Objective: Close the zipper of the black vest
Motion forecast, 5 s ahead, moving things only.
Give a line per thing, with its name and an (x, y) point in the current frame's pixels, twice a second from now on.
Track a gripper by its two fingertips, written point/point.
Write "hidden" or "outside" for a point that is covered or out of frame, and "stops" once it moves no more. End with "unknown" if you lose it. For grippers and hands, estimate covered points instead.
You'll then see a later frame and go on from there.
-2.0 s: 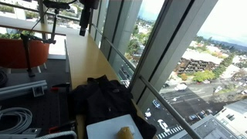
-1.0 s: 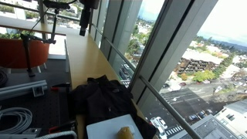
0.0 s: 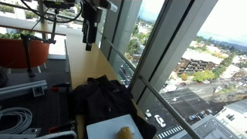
gripper: (88, 50)/(85, 43) (102, 70)/(95, 62) (103, 88)/(98, 78) (106, 99)/(103, 88) (108, 113)/(105, 100) (112, 119)/(107, 106) (114, 116)/(108, 104) (114, 114)/(108, 104) (113, 110)/(108, 102) (111, 110)/(106, 102) (110, 111)/(106, 105)

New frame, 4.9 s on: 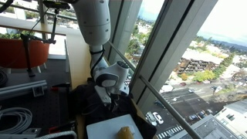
zipper pull: (110, 110) (110, 110) (109, 108) (107, 104) (105, 96) (103, 90) (101, 85) (99, 81) (97, 78) stops
gripper: (110, 111)/(105, 103) (108, 109)/(107, 106) (108, 108)/(108, 107) (106, 104)/(106, 103) (104, 98)/(103, 97) (101, 90)/(101, 90) (100, 86)/(99, 86) (100, 81)/(99, 81) (97, 78)/(97, 78) (96, 77)/(95, 76) (96, 75)/(93, 73)

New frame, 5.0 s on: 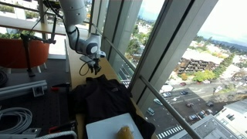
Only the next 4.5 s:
gripper: (96, 75)/(93, 73) (98, 74)/(91, 70) (99, 75)/(92, 69) (98, 76)/(91, 69) (99, 75)/(92, 67) (103, 72)/(95, 63) (101, 72)/(93, 63) stops

